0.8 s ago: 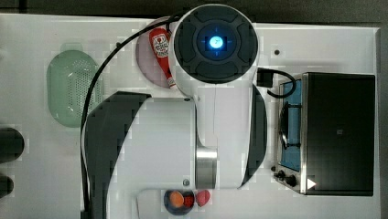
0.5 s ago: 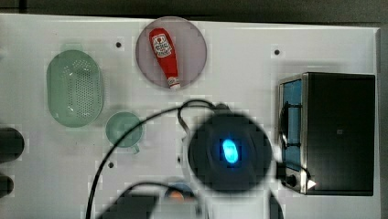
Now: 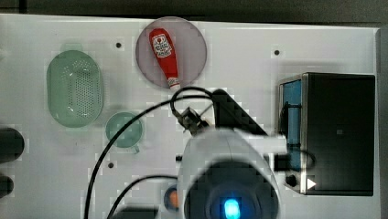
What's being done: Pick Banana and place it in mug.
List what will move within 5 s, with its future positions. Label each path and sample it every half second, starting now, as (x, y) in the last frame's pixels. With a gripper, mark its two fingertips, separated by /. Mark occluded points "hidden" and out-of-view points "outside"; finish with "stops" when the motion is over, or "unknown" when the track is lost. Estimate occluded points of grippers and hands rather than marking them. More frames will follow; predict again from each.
peeled yellow banana: (206, 128) hidden hidden hidden hidden hidden hidden hidden hidden (122, 131) hidden
gripper: (227, 152)/(197, 122) (223, 149)/(196, 137) (220, 144)/(194, 139) (215, 141)/(191, 138) (212, 140)/(197, 138) (210, 136)/(198, 134) (221, 138)/(207, 136) (176, 141)/(161, 137) (118, 153)/(105, 148) (115, 145)/(103, 138) (121, 144)/(109, 136)

